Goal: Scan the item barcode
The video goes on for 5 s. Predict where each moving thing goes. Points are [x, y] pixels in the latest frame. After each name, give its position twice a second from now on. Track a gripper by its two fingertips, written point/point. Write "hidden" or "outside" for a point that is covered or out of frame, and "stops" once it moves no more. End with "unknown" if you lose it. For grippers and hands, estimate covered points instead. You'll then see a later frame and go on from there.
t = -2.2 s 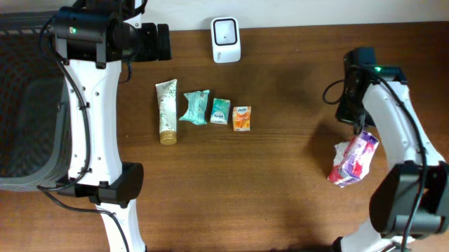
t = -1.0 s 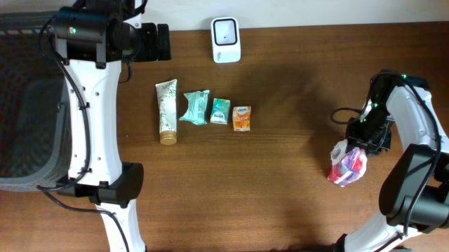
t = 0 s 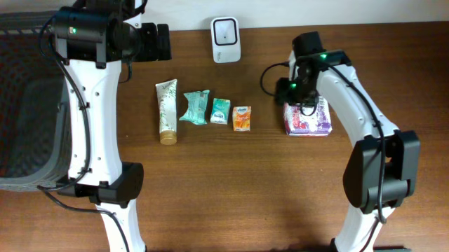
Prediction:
purple and red floral package: [307, 116] [306, 112] [304, 107] [298, 98] [302, 100] [302, 100] [294, 108] [286, 115] [283, 114] [267, 94] [256, 89]
robot's right gripper: [276, 101]/[295, 103] [340, 105]/[367, 121] [323, 134]/[323, 134] [305, 84]/[311, 91] [308, 93]/[320, 108] [314, 99]/[333, 115] [305, 111]/[305, 111] [294, 117]/[311, 121] [301, 118]/[313, 130] [279, 100]/[279, 100] [263, 78]/[263, 78]

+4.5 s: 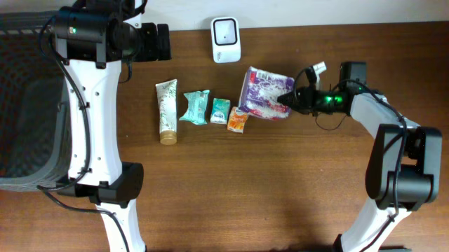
purple and red floral package: [267, 94] [256, 89] [245, 83] [241, 82] [242, 83] [254, 87] [306, 106] [326, 126] [309, 124] [293, 122] [273, 122]
robot's right gripper: [279, 100]/[279, 100] [263, 78]/[263, 78] [257, 84]/[257, 84] [258, 85]/[258, 85] [259, 86]/[259, 86] [260, 87]/[260, 87] [332, 108]/[332, 108] [308, 121]/[329, 117] [304, 96]/[338, 96] [297, 122]/[312, 126] [272, 120]/[286, 123]

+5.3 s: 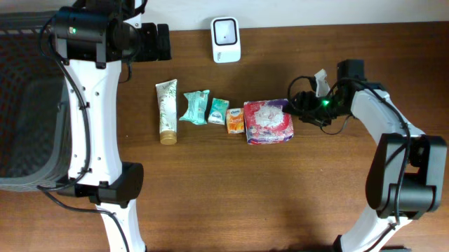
purple and red floral package: [268, 122] [264, 112] [245, 24] [241, 25] [327, 30] [379, 60] [411, 78] stops
small orange tissue pack: [235, 120] [234, 120] [234, 120] [234, 120] [234, 120] [234, 120] [234, 120] [234, 120] [234, 121] [234, 121] [251, 93]
robot's right gripper: [284, 111]/[298, 117] [276, 114]/[276, 114] [255, 31]/[255, 31] [237, 33]/[237, 33] [353, 40]/[353, 40] [420, 63]/[424, 86] [409, 41]/[425, 67] [243, 100]/[266, 97] [233, 114]/[251, 113] [237, 124]/[237, 124] [256, 95]/[256, 95]

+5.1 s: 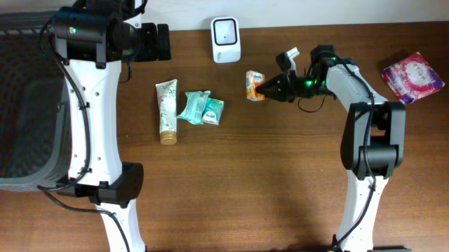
small orange tissue pack: [255, 85] [250, 59] [241, 62] [246, 74] hidden hidden hidden [431, 103] [433, 109] [434, 115] [436, 122]
robot's right gripper: [257, 90]/[257, 90] [252, 63]/[252, 63] [243, 66]/[243, 66] [250, 76]/[250, 76] [245, 18]/[245, 18] [231, 30]/[231, 30] [326, 26]/[326, 26] [435, 99]/[437, 103] [369, 76]/[378, 85] [214, 97]/[234, 99] [213, 109]/[225, 113]

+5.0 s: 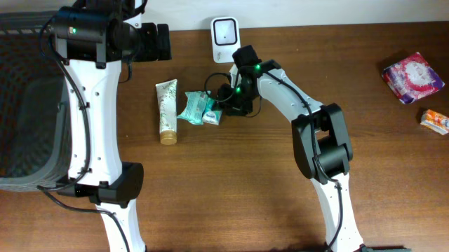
small teal tissue pack: [213, 111] [220, 117] [246, 88] [256, 58] [248, 69] [241, 47] [234, 24] [272, 34] [322, 52] [366, 72] [392, 98]
robot's right gripper: [213, 109]/[225, 113] [221, 122]/[221, 122] [255, 91]/[255, 91] [264, 48]/[264, 48] [254, 72]/[254, 72] [257, 73]/[257, 73] [242, 26]/[242, 26] [234, 20]/[234, 19] [244, 21]/[244, 21] [385, 75]/[385, 75] [429, 100]/[430, 101]

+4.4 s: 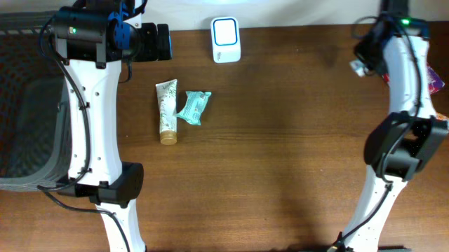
small teal tissue pack: [361, 67] [387, 92] [412, 118] stops
mint green wipes pouch: [194, 107] [194, 107] [194, 107] [194, 107] [194, 107] [207, 110] [253, 115] [286, 118] [286, 118] [286, 118] [260, 112]
robot's right gripper: [366, 63]/[366, 63] [427, 98]/[428, 99] [421, 92]/[429, 104] [275, 66]/[298, 77] [190, 89]/[215, 94] [199, 111]/[202, 112] [282, 110]/[286, 110] [280, 106]/[309, 105] [268, 110]/[291, 107] [280, 122]/[292, 120] [259, 112]/[260, 112]

